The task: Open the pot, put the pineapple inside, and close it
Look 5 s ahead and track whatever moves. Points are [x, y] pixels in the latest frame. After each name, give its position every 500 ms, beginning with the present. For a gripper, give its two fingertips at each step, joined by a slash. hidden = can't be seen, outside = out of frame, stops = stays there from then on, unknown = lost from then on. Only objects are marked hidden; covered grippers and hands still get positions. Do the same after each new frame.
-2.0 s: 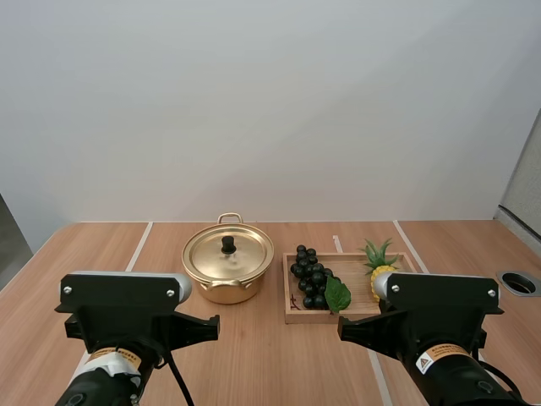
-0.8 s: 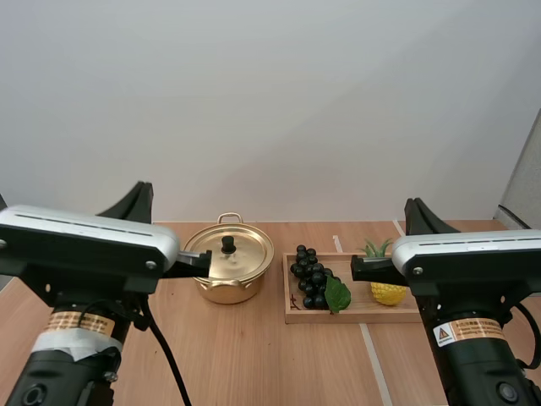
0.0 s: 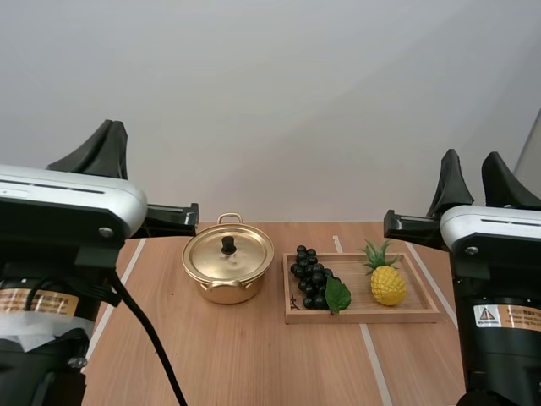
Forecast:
robot's left gripper: [119, 136]/[119, 136] outside outside outside [200, 91]/[200, 91] [204, 174]/[223, 181] [208, 202]/[238, 213] [214, 221]/[243, 231] [212, 232]/[240, 246] [214, 244]/[242, 257] [217, 240]/[244, 253]
robot's right gripper: [451, 156]/[495, 160] [512, 62]/[515, 62] outside [452, 112]/[452, 112] [445, 162]/[445, 162] [438, 180]/[438, 180] [434, 192]/[434, 192] stops

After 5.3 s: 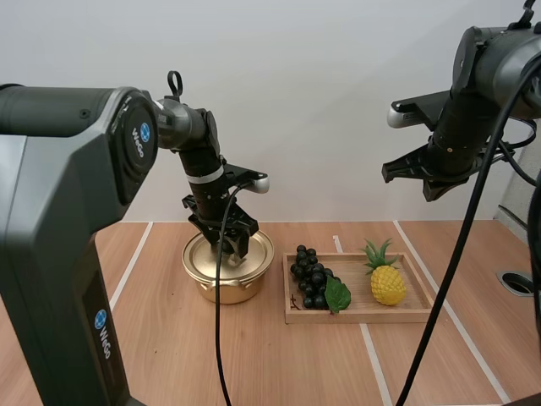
gold pot lid with black knob: [228, 252] [228, 252] [227, 244] [215, 105] [193, 0] hidden hidden hidden hidden hidden hidden
robot's left gripper: [217, 242]/[244, 255] [227, 246]/[237, 251] [226, 232]/[236, 237] [210, 92]/[224, 102] outside outside outside stops
robot's right gripper: [432, 194]/[432, 194] [432, 194]/[432, 194] [428, 184]/[428, 184] [413, 205]/[413, 205] [395, 228]/[408, 228] [375, 251]/[408, 253] [373, 274]/[405, 276] [369, 283]/[401, 286] [364, 294]/[402, 298] [365, 290]/[403, 293] [364, 287]/[398, 291]

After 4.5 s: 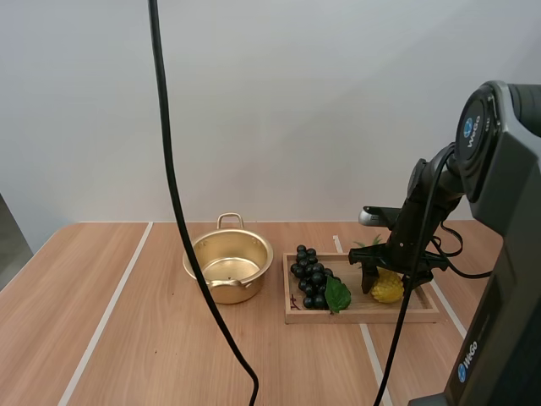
yellow toy pineapple: [383, 275] [381, 274] [376, 189] [290, 138] [238, 191] [233, 233] [236, 250] [235, 255] [235, 255] [235, 258] [235, 263]
robot's right gripper: [365, 290]/[403, 293] [364, 287]/[398, 291] [355, 202]/[389, 204] [274, 158]/[306, 153] [221, 211]/[251, 202] [222, 252]/[251, 242] [226, 267]/[254, 256] [226, 273]/[253, 263] stops

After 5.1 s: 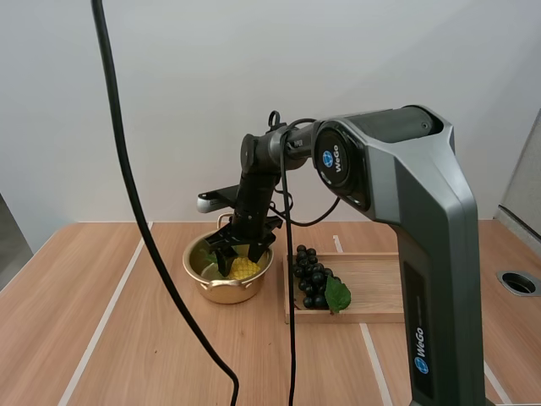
gold pot lid with black knob: hidden hidden hidden hidden hidden [192, 28] [219, 149] [221, 197] [224, 229] [224, 240] [224, 245]
robot's left gripper: outside outside outside outside outside outside [214, 149]/[228, 157] [218, 204]/[230, 211] [222, 218]/[233, 225] [223, 234]/[233, 241] [222, 241]/[233, 248]
robot's right gripper: [223, 271]/[252, 259] [212, 232]/[244, 221] [221, 162]/[255, 147] [322, 77]/[367, 64] [431, 18]/[432, 17] [421, 73]/[421, 73] [401, 138]/[401, 138] [408, 167]/[408, 167] [410, 170]/[410, 170] stops

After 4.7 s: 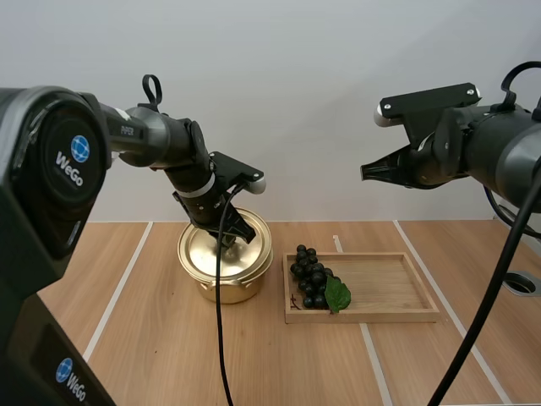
robot's left gripper: [223, 235]/[233, 242] [222, 242]/[233, 248] [223, 241]/[233, 248] [227, 238]/[237, 245] [225, 237]/[240, 246] [220, 220]/[247, 237] [210, 112]/[241, 131] [182, 28]/[182, 28] [126, 29]/[126, 29] [122, 133]/[122, 133] [131, 174]/[131, 174]
robot's right gripper: [410, 170]/[410, 170] [410, 171]/[410, 171] [410, 172]/[410, 172] [410, 172]/[410, 172] [410, 172]/[410, 172] [410, 172]/[410, 172] [410, 172]/[410, 172] [414, 176]/[414, 176] [466, 121]/[466, 121] [477, 120]/[477, 120] [441, 132]/[441, 132]

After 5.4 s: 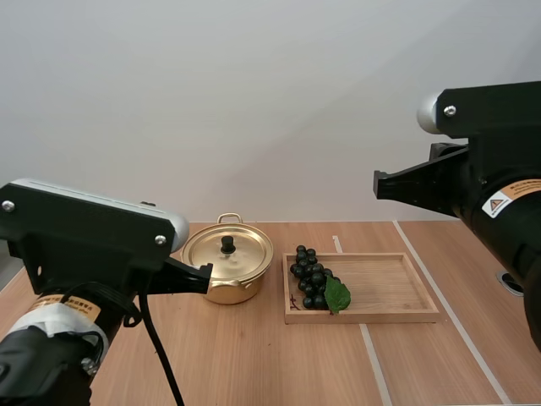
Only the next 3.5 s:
robot's left gripper: [147, 212]/[147, 212] [171, 234]/[171, 234] [173, 263]/[173, 263] [165, 268]/[165, 268] [166, 280]/[166, 280] [164, 288]/[164, 288] stops
robot's right gripper: [440, 150]/[440, 150] [437, 161]/[437, 161] [419, 216]/[420, 216] [402, 243]/[402, 243] [393, 302]/[393, 302] [389, 300]/[390, 300] stops

